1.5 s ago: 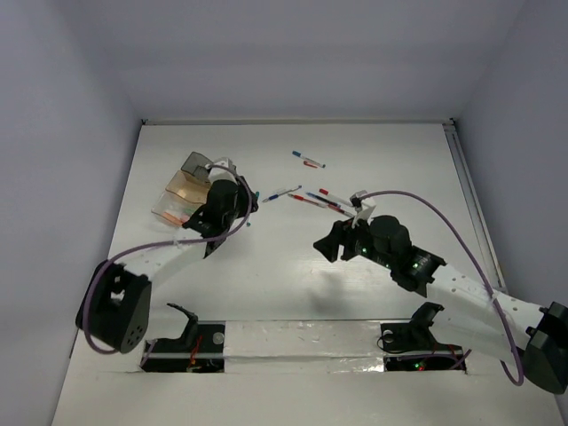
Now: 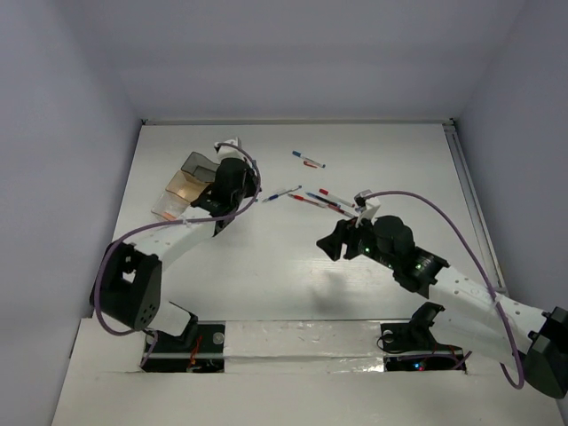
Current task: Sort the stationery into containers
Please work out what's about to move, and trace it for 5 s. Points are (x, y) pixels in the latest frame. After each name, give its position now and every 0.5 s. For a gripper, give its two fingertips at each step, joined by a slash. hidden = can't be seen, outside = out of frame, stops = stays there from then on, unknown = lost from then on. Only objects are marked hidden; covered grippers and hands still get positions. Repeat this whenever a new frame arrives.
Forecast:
light blue highlighter: (257, 176) (233, 189) (209, 203) (192, 213) (193, 214) hidden hidden hidden hidden hidden hidden
robot's left gripper: (253, 178)/(255, 178) (214, 166)/(216, 165) (192, 187)/(193, 185) (189, 190)/(194, 183) (189, 169)/(200, 157) (189, 172)/(218, 173) (203, 190)/(234, 196) stops
robot's right gripper: (317, 240)/(332, 234) (314, 247)/(328, 240) (313, 251)/(327, 244) (312, 252)/(326, 245) (305, 239)/(320, 233) (312, 175)/(328, 173) (302, 149)/(313, 145) (297, 155)/(309, 151) (303, 159)/(312, 155) stops

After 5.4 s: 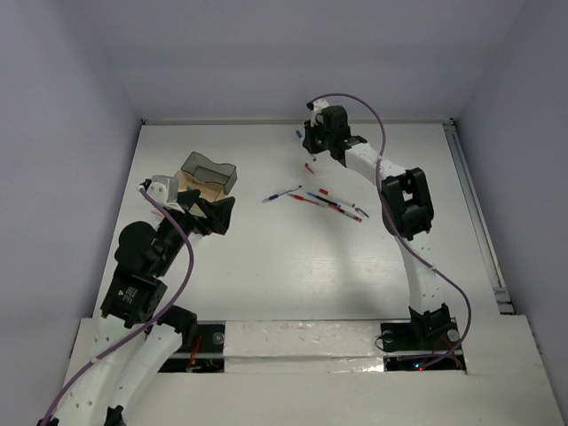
white marker with blue cap: (306, 146) (234, 164) (212, 177) (201, 180) (201, 197) stops
white marker with red cap: (337, 198) hidden hidden (337, 198) (337, 198) (337, 198) (337, 198) (337, 198) (337, 194) (337, 188) (338, 179)
robot's left gripper: (201, 190)/(234, 197) (185, 189)/(220, 192) (183, 188)/(218, 191) (182, 188)/(217, 191) (183, 188)/(218, 191) (184, 189)/(219, 193) (191, 190)/(225, 195) stops
robot's right gripper: (303, 144)/(305, 144) (233, 162)/(234, 161) (195, 180)/(197, 179) (194, 180)/(195, 179) (194, 182)/(199, 179) (311, 149)/(314, 149) (348, 186)/(359, 184) (348, 199)/(359, 197) (345, 197)/(354, 194) (339, 194)/(346, 192) (342, 190)/(344, 189)

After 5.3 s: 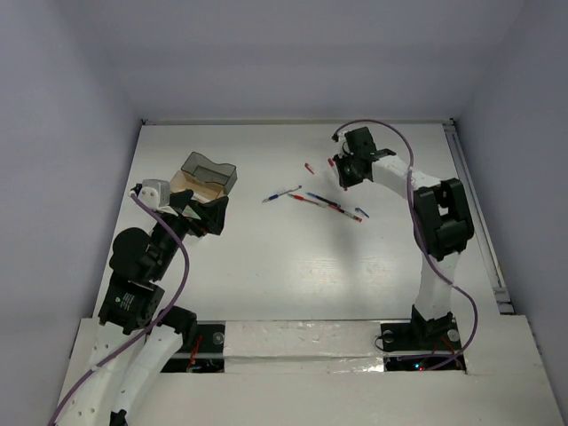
white marker with red cap: (338, 175) (226, 173) (196, 181) (198, 186) (202, 191) stops
clear pen with red grip: (307, 201) hidden hidden hidden hidden (307, 201) (307, 201) (307, 201) (307, 201) (302, 202) (288, 198)
robot's left gripper: (194, 190)/(228, 196) (191, 189)/(225, 194) (189, 189)/(223, 194) (189, 189)/(223, 194) (189, 189)/(223, 194) (189, 189)/(223, 194) (192, 189)/(226, 194) (191, 189)/(225, 193) (192, 189)/(226, 194) (192, 189)/(226, 194) (213, 193)/(243, 199)
robot's right gripper: (340, 184)/(342, 183) (224, 182)/(225, 181) (201, 191)/(203, 190) (200, 196)/(202, 193) (208, 200)/(212, 196) (291, 146)/(296, 144) (313, 188)/(315, 186) (302, 195)/(307, 191) (302, 202)/(306, 199) (301, 204)/(302, 203) (284, 196)/(285, 196)

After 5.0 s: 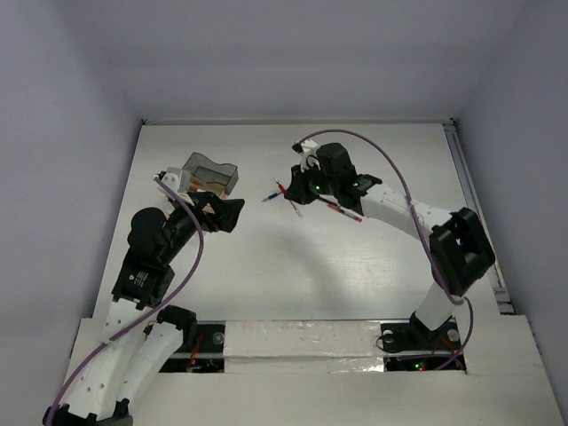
clear pen with red grip: (288, 198) (257, 185) (248, 184) (246, 185) (243, 187) (241, 188) stops
robot's left gripper: (214, 193)/(243, 199) (233, 194)/(245, 198) (241, 197)/(249, 200) (246, 198)/(250, 200) (247, 199)/(248, 200) (244, 200)/(246, 201) stops
robot's right gripper: (284, 196)/(285, 196) (255, 180)/(255, 179) (247, 178)/(247, 178) (241, 182)/(242, 182) (240, 181)/(240, 181) (256, 173)/(260, 169) (299, 145)/(306, 144) (305, 165)/(314, 160) (306, 166)/(313, 162) (311, 165)/(311, 165) (312, 166)/(312, 166)

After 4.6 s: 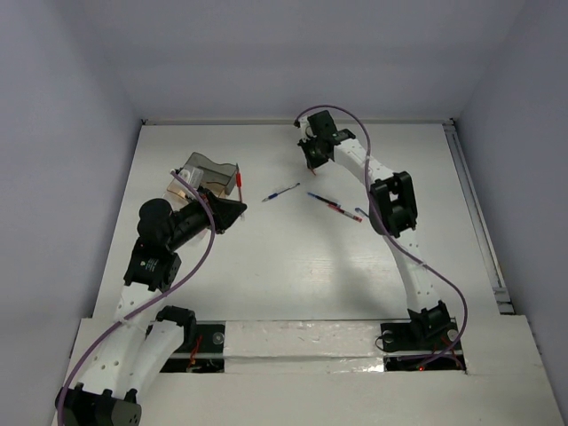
red pen cap: (312, 170) (311, 164) (266, 157) (253, 154) (238, 161) (238, 161) (239, 159) (239, 159) (240, 157) (243, 157) (244, 162)
robot's right gripper: (312, 166)/(312, 166) (310, 157)/(310, 157) (271, 145)/(271, 145) (256, 145)/(256, 145) (240, 150)/(240, 150) (240, 150)/(240, 150) (241, 149)/(241, 149) (241, 148)/(241, 148) (245, 144)/(245, 144) (245, 147)/(245, 147) (247, 152)/(247, 152)

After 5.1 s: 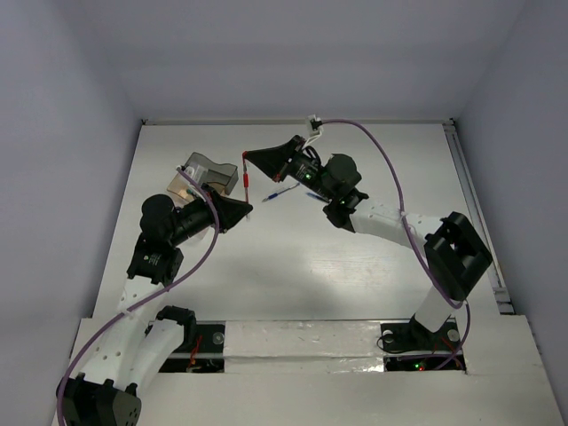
clear pen with red grip: (247, 192) (247, 192) (248, 193) (248, 193) (248, 193) (247, 192) (247, 192) (247, 192) (248, 193) (252, 199) (255, 204)
red pen cap: (244, 162) (244, 157) (243, 157) (242, 159) (242, 160) (242, 157) (242, 158) (243, 162) (246, 169) (253, 174) (258, 179)
robot's left gripper: (250, 205)/(252, 206) (251, 205)/(252, 206) (251, 205)/(252, 206) (251, 205)/(252, 205) (251, 204)/(252, 205) (251, 204)/(252, 205) (251, 204)/(252, 205) (250, 203)/(251, 204) (251, 205)/(252, 206) (253, 211)/(254, 212) (255, 216)/(257, 216)
robot's right gripper: (247, 152)/(247, 152) (247, 147)/(247, 147) (246, 147)/(246, 147) (245, 148)/(245, 148) (245, 149)/(245, 149) (244, 146)/(244, 146) (245, 146)/(245, 146) (245, 150)/(245, 150) (248, 162)/(248, 162) (253, 170)/(253, 170) (260, 177)/(260, 177)

